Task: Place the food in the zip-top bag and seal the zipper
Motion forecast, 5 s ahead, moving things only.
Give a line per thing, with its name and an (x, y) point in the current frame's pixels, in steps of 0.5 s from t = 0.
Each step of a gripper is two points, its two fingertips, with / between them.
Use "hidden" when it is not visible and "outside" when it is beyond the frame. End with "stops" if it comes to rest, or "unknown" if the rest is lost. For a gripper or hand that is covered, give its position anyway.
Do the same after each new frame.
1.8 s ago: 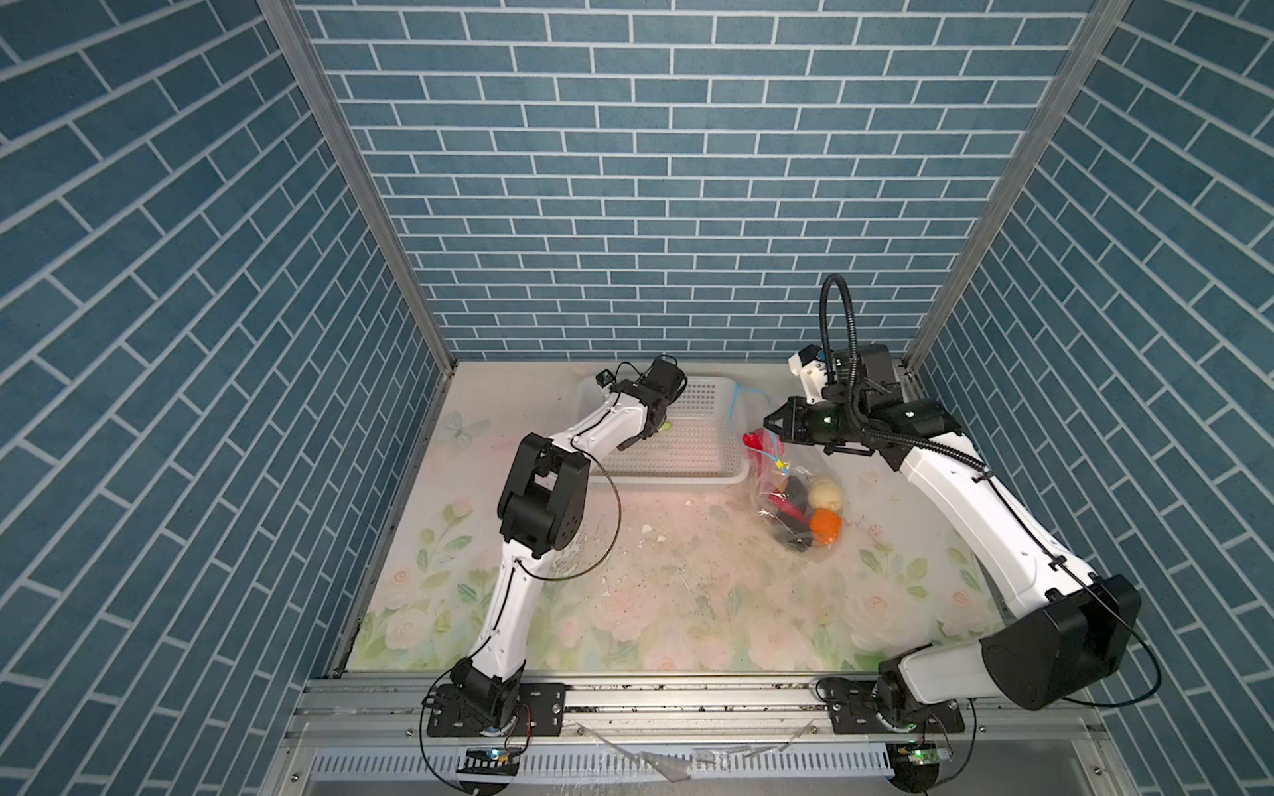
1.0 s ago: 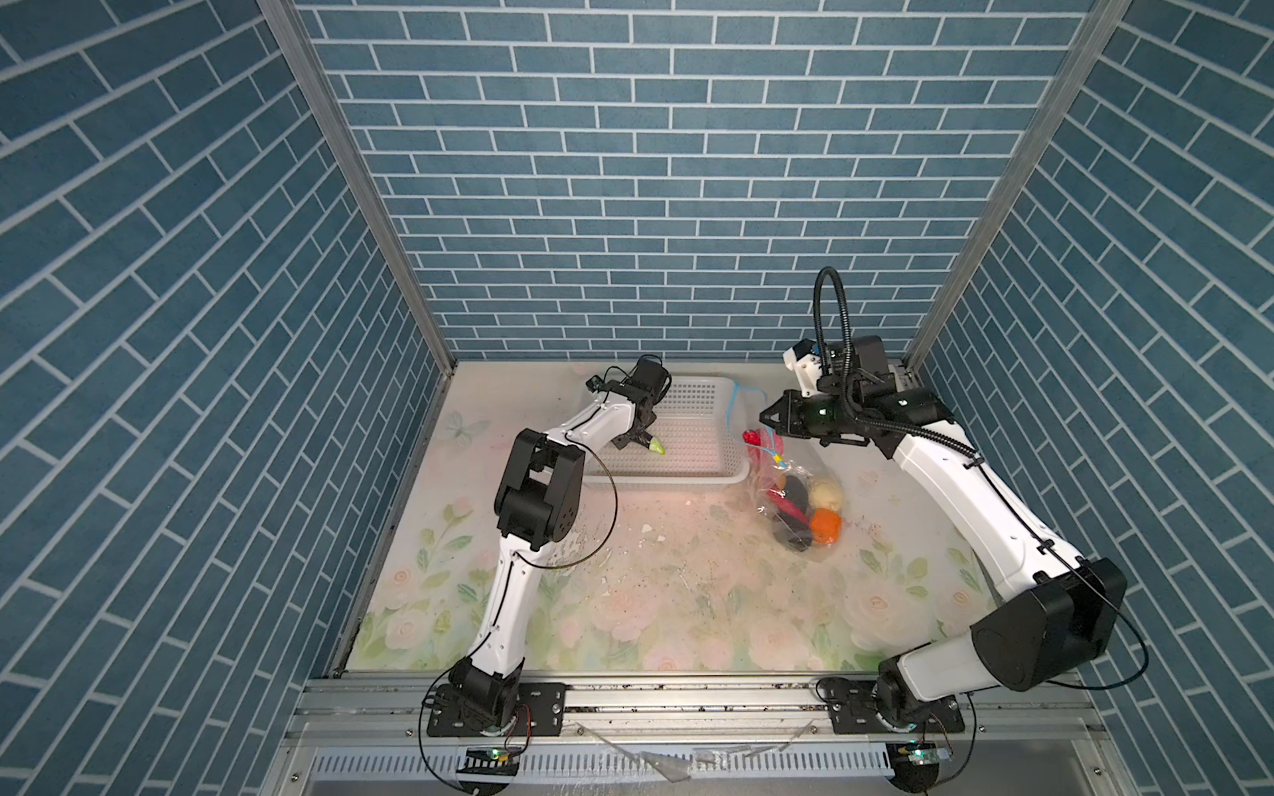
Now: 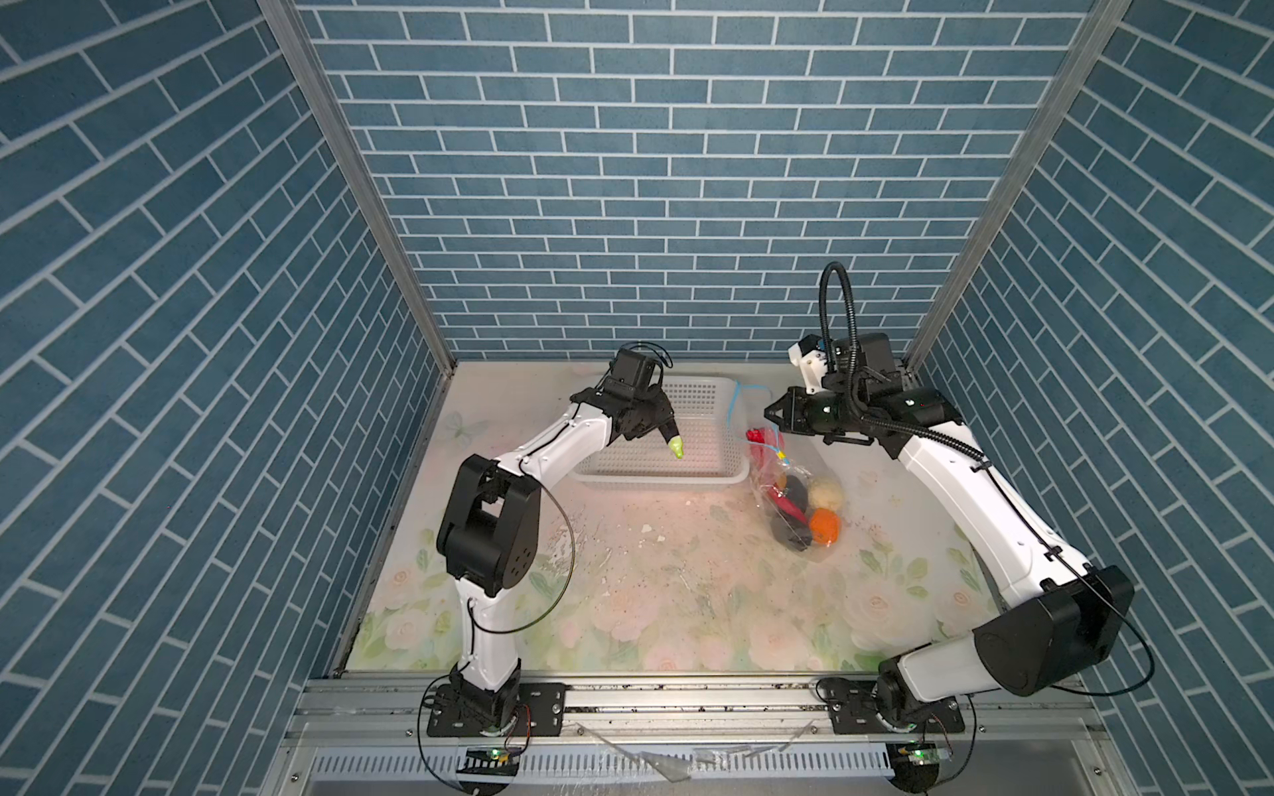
dark eggplant with green stem: (667, 424) (707, 396) (741, 375) (752, 396) (760, 421) (768, 457) (777, 492) stops
robot's left gripper: (655, 417)/(670, 408) (692, 392)/(709, 386) (730, 365)/(748, 363) (747, 385)/(766, 386) (754, 406)/(773, 409) (751, 417)/(777, 426) (737, 399)/(769, 406) (734, 413)/(763, 411) (743, 424)/(750, 423) (752, 425)/(753, 424) (766, 444)/(768, 444)
robot's right gripper: (766, 413)/(766, 413) (773, 412)/(774, 412) (774, 412)/(775, 412) (777, 410)/(778, 410) (780, 409)/(780, 409) (779, 411)/(780, 411) (783, 409)/(784, 409) (788, 411)/(788, 411) (788, 411)/(788, 412) (792, 415)/(793, 415) (803, 425)/(804, 425)

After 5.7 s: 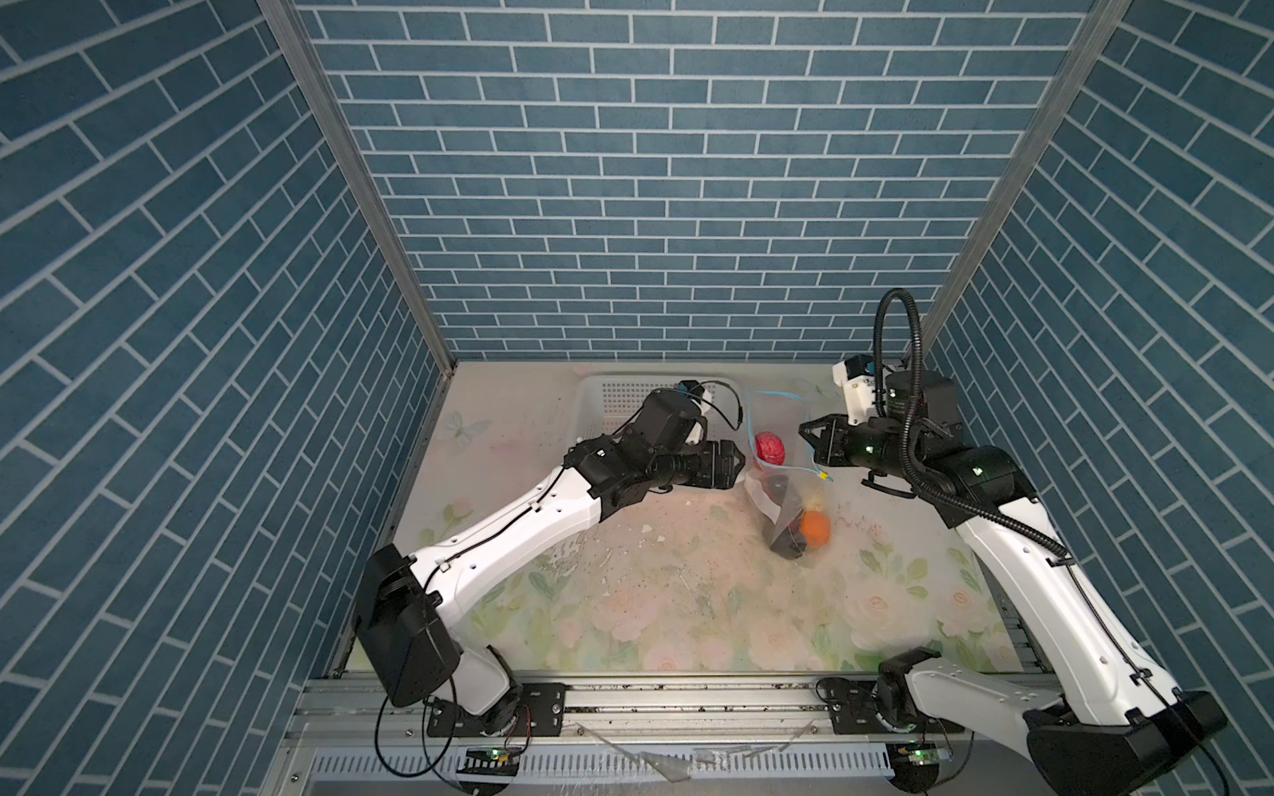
dark eggplant with green stem: (782, 499) (782, 499) (782, 499) (780, 499) (780, 499) (780, 499) (780, 499) (780, 499) (780, 499) (782, 499) (741, 488)
clear zip-top bag with blue zipper: (788, 480) (788, 480) (788, 480) (786, 480) (786, 480) (786, 480) (786, 480) (786, 480) (786, 480) (783, 478) (746, 458)
white plastic basket: (659, 428) (659, 428) (659, 426) (661, 410) (663, 395) (663, 386) stops
robot's left gripper: (701, 457)/(743, 460) (646, 502)/(693, 494) (664, 495)/(705, 481) (668, 467)/(706, 452) (673, 450)/(708, 435) (673, 434)/(706, 420) (687, 434)/(721, 426) (730, 429)/(759, 423) (749, 433)/(756, 431) (750, 434)/(750, 434) (744, 423)/(745, 423)
robot's right gripper: (802, 429)/(802, 429) (800, 427)/(800, 427) (798, 428)/(798, 428) (795, 428)/(796, 428) (795, 428)/(796, 428) (795, 428)/(796, 428) (795, 432)/(796, 432) (793, 433)/(794, 433) (792, 433)/(793, 433) (792, 428)/(793, 428) (782, 410)/(782, 410)

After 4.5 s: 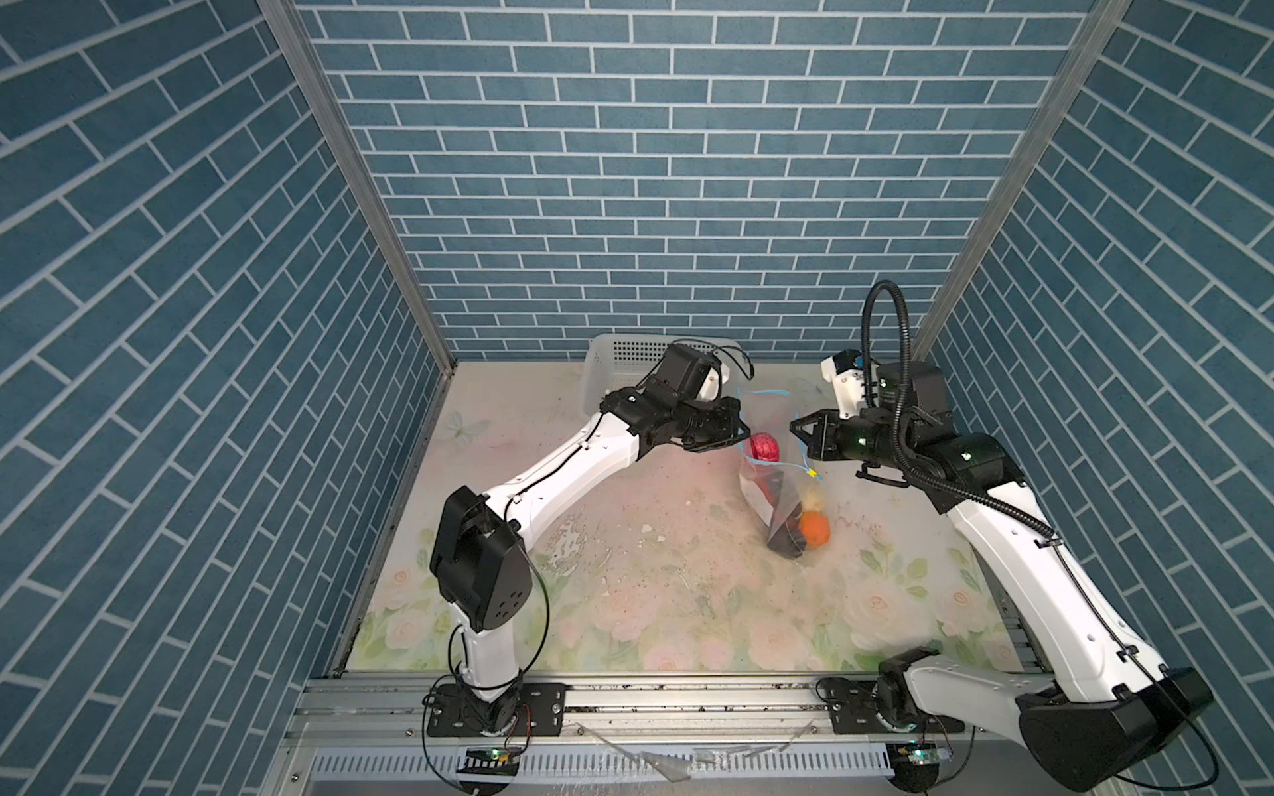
dark eggplant with green stem: (782, 499) (739, 488) (715, 502) (689, 507) stops
clear zip-top bag with blue zipper: (782, 478) (744, 458) (715, 468) (685, 470) stops
robot's left gripper: (749, 434)/(750, 433) (742, 423)/(742, 423) (701, 440)/(702, 439) (680, 459)/(681, 458) (681, 451)/(681, 450) (684, 447)/(685, 447) (686, 449)/(686, 449) (685, 448)/(686, 448) stops
robot's right gripper: (792, 426)/(793, 426) (780, 409)/(781, 409) (729, 408)/(729, 408) (700, 408)/(701, 408) (735, 408)/(752, 392) (742, 461)/(760, 428) (726, 454)/(734, 423) (727, 456)/(731, 433) (730, 454)/(732, 442) stops

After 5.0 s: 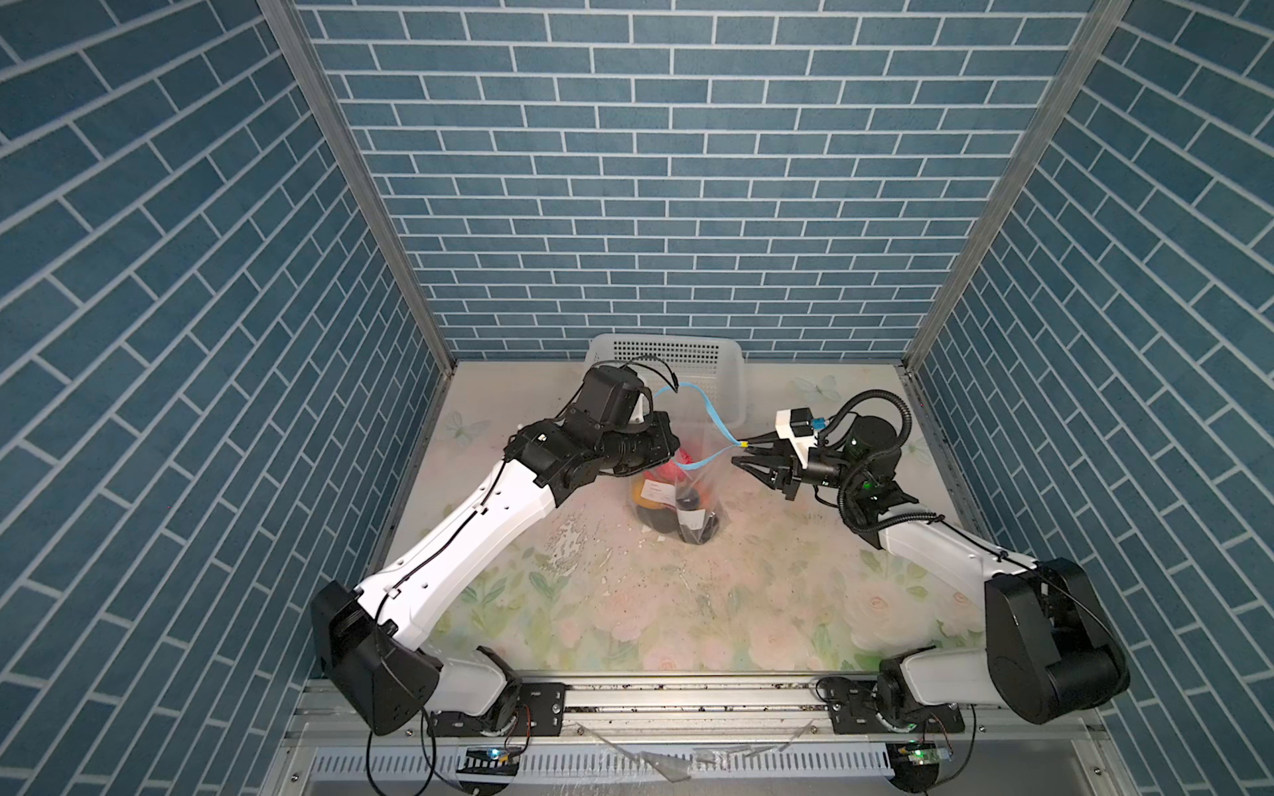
dark eggplant with green stem: (689, 505) (689, 505) (700, 504) (720, 507) (735, 503) (736, 512) (739, 516) (741, 515) (739, 514) (733, 507) (736, 501)
clear zip-top bag with blue zipper: (685, 470) (685, 470) (688, 470) (698, 478) (699, 490) (702, 499) (708, 506) (711, 507) (711, 507) (709, 501) (710, 497)
robot's left gripper: (678, 443)/(678, 442) (677, 442)/(678, 442) (663, 446)/(665, 445) (635, 439)/(669, 438) (688, 398)/(718, 424) (737, 409)/(754, 440) (757, 413)/(772, 439) (767, 424)/(769, 429) (764, 426)/(766, 430) (749, 431)/(751, 435) (724, 443)/(727, 448)
robot's right gripper: (733, 458)/(735, 444) (735, 453)/(735, 453) (739, 444)/(739, 443) (744, 446)/(744, 445) (746, 441)/(745, 441) (753, 444)/(752, 443) (756, 442)/(756, 441) (758, 439)/(758, 439) (759, 439)/(759, 438) (762, 436)/(762, 436) (768, 431)/(768, 430)

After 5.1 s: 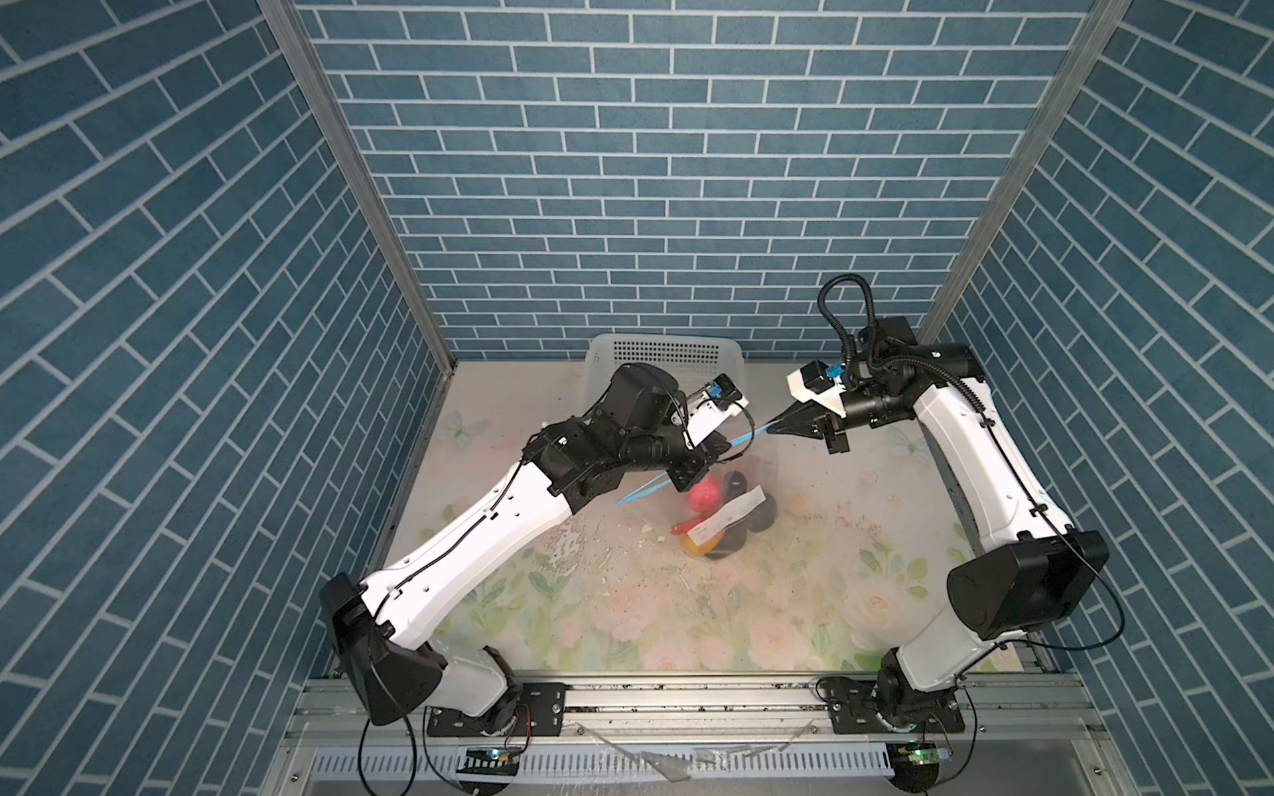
robot's left gripper: (724, 443)/(727, 447) (726, 452)/(729, 456) (727, 453)/(730, 457) (727, 452)/(730, 455) (718, 454)/(721, 457) (703, 462)/(706, 466) (680, 476)/(683, 480) (658, 492)/(661, 496) (648, 499)/(651, 503) (657, 473)/(678, 500) (718, 438)/(739, 466)
robot's right gripper: (768, 430)/(768, 429) (755, 452)/(748, 423) (743, 448)/(742, 443) (746, 447)/(746, 447) (748, 446)/(748, 445) (754, 443)/(754, 442) stops

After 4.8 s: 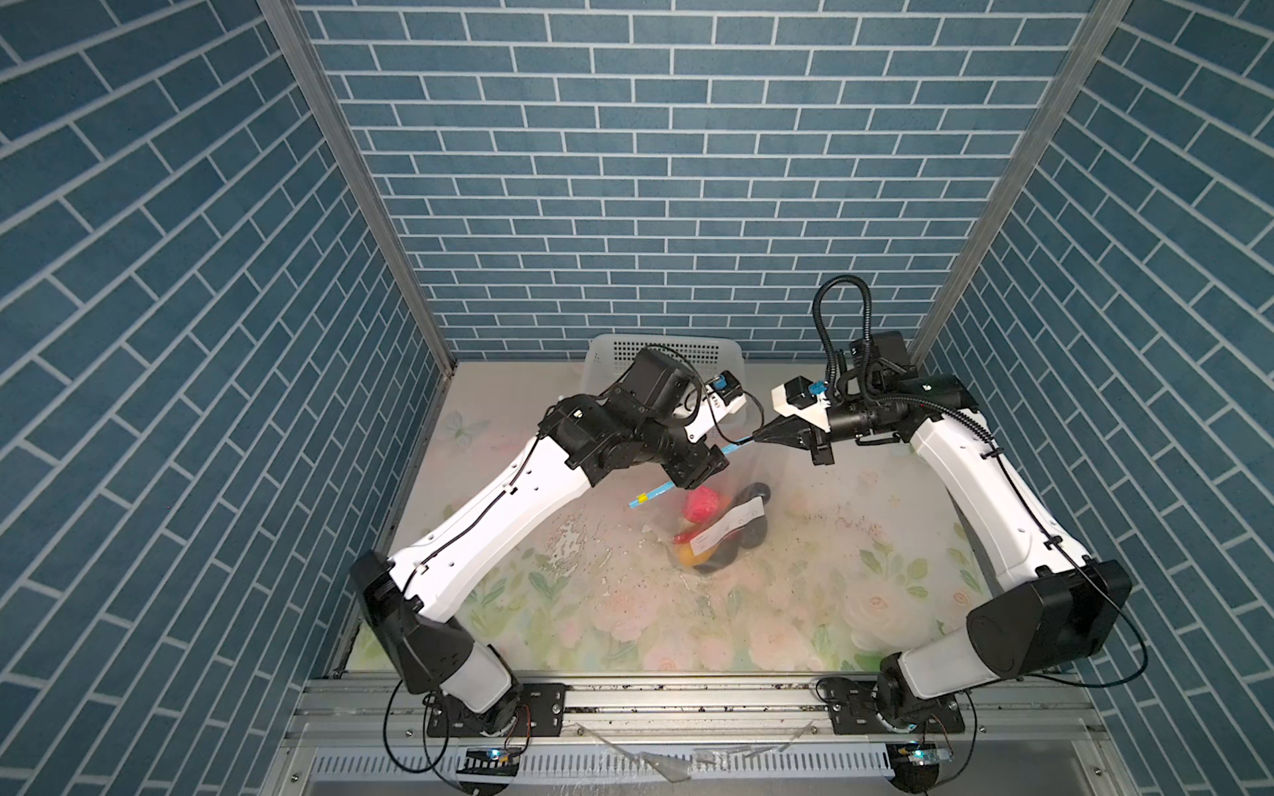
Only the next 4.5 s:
dark eggplant with green stem: (745, 503) (746, 501) (747, 501) (749, 501) (751, 499) (751, 496) (746, 493) (779, 505) (827, 509) (779, 494)
clear zip-top bag with blue zipper: (711, 503) (711, 501) (711, 501) (713, 501) (715, 499) (723, 493) (735, 492) (780, 502) (820, 518) (779, 517)
robot's left gripper: (704, 437)/(726, 465) (724, 442)/(738, 462) (729, 446)/(733, 451) (730, 448)/(731, 449) (731, 450)/(732, 450) (737, 438)/(738, 439) (756, 429)/(757, 429) (829, 414)/(830, 414) (822, 462)/(823, 461) (708, 460)/(709, 459)
robot's right gripper: (755, 437)/(755, 437) (755, 436)/(755, 435) (755, 436)/(755, 435) (754, 435)/(754, 433) (777, 414)/(796, 396) (805, 430)/(824, 440) (823, 444)/(843, 459) (863, 444)/(887, 462) (876, 436)/(904, 453) (832, 438)/(855, 451)

